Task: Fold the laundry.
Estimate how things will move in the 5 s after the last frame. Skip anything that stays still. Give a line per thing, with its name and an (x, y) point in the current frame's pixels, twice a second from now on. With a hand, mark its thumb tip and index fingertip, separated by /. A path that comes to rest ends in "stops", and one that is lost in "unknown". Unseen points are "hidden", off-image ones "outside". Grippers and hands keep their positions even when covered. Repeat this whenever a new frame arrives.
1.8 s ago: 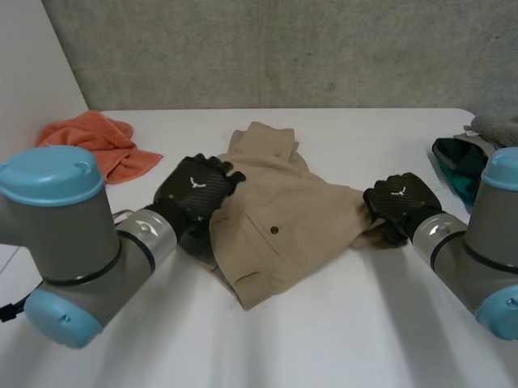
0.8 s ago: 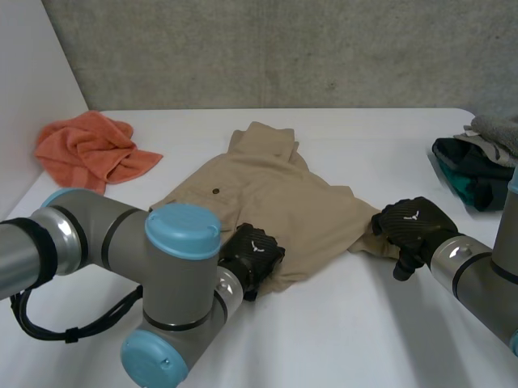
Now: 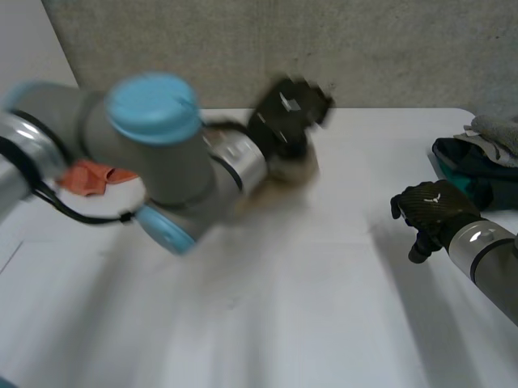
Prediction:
khaki shorts: (235, 166) (239, 186) (235, 188) (232, 189) (243, 198) (254, 218) (255, 222) (257, 218) (260, 214) (267, 188) (251, 136)
left robot hand: (298, 154)/(327, 112) (211, 203)/(244, 132) (189, 153)/(211, 104) (167, 103)/(178, 77) (252, 130)/(275, 86) (273, 131)/(307, 55) (146, 201)/(182, 144) (142, 218)/(164, 192) (149, 199)/(162, 176) (167, 131)/(176, 113) (152, 133)/(158, 113)
right robot hand: (415, 258)/(396, 214) (377, 244)/(346, 192) (358, 241)/(335, 201) (338, 237)/(323, 210) (350, 273)/(340, 228) (378, 287)/(359, 219) (294, 329)/(276, 257) (271, 317)/(258, 286) (348, 242)/(332, 224) (376, 127)/(365, 112) (366, 103)/(351, 83)

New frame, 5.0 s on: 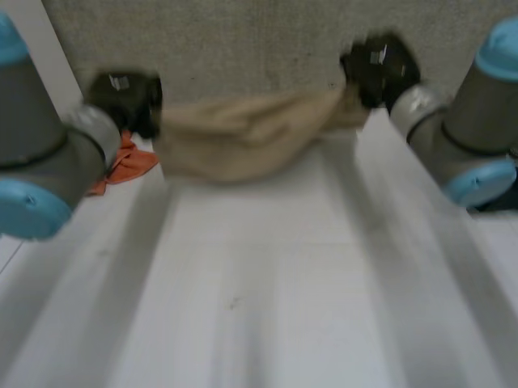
khaki shorts: (251, 136) (275, 188) (275, 188) (275, 189) (275, 205) (268, 226) (235, 142) (227, 173) (231, 192) (265, 214) (275, 267)
left robot hand: (152, 133)/(158, 113) (160, 234)/(179, 177) (167, 242)/(187, 196) (171, 247)/(191, 214) (163, 247)/(181, 225) (159, 221)/(176, 199) (149, 110)/(159, 89) (181, 233)/(199, 206) (197, 299)/(219, 270) (158, 235)/(169, 219) (158, 245)/(168, 233)
right robot hand: (366, 103)/(351, 83) (383, 240)/(360, 196) (368, 248)/(347, 210) (359, 253)/(339, 223) (370, 255)/(355, 238) (380, 252)/(360, 229) (369, 145)/(349, 110) (304, 207)/(272, 174) (257, 227)/(216, 198) (304, 226)/(281, 202) (330, 285)/(295, 234)

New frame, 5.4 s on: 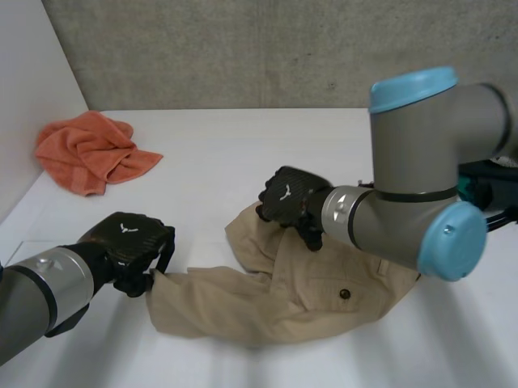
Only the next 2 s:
khaki shorts: (291, 283) (277, 226) (263, 170) (260, 174) (267, 230)
left robot hand: (149, 282)/(159, 271) (148, 230)/(157, 219) (146, 178)/(154, 166) (150, 216)/(160, 201) (155, 319)/(172, 301)
right robot hand: (314, 246)/(262, 215) (327, 201)/(290, 174) (340, 157)/(317, 134) (360, 188)/(343, 169) (379, 276)/(357, 259)

